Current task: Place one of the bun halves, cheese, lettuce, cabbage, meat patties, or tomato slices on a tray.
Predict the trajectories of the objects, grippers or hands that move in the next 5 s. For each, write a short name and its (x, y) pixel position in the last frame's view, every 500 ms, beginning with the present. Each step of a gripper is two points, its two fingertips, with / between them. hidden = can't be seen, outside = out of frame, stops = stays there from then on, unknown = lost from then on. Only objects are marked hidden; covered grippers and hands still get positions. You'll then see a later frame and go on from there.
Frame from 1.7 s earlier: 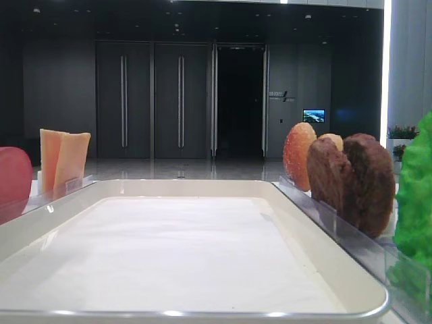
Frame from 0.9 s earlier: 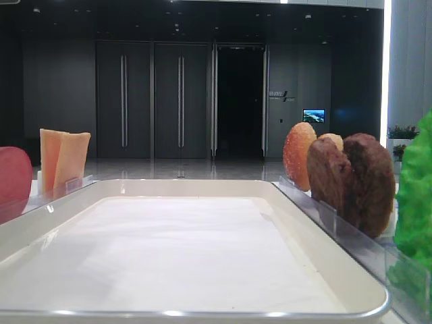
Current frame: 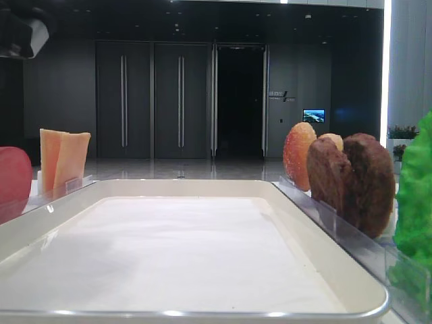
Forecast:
toasted bun half: hidden hidden hidden hidden (1, 110) (39, 117) (115, 164) (153, 203) (160, 218) (163, 223) (161, 222)
black gripper: outside outside outside outside outside (16, 90)/(65, 74) (67, 131)/(110, 115) (108, 171)/(147, 155) (117, 188)/(154, 172) (120, 193)/(157, 177) (117, 198)/(161, 174)

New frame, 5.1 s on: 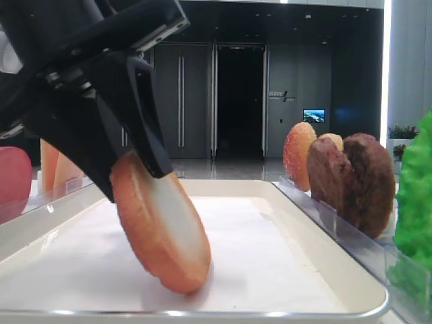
toasted bun half: (161, 222) (144, 231) (143, 236) (133, 255) (127, 271) stops
black gripper: (115, 199)/(163, 173) (81, 216)/(169, 172) (77, 224)/(166, 181) (42, 203)/(143, 166) (13, 157)/(108, 130) (0, 113)/(87, 88) (0, 80)/(82, 55) outside outside outside outside

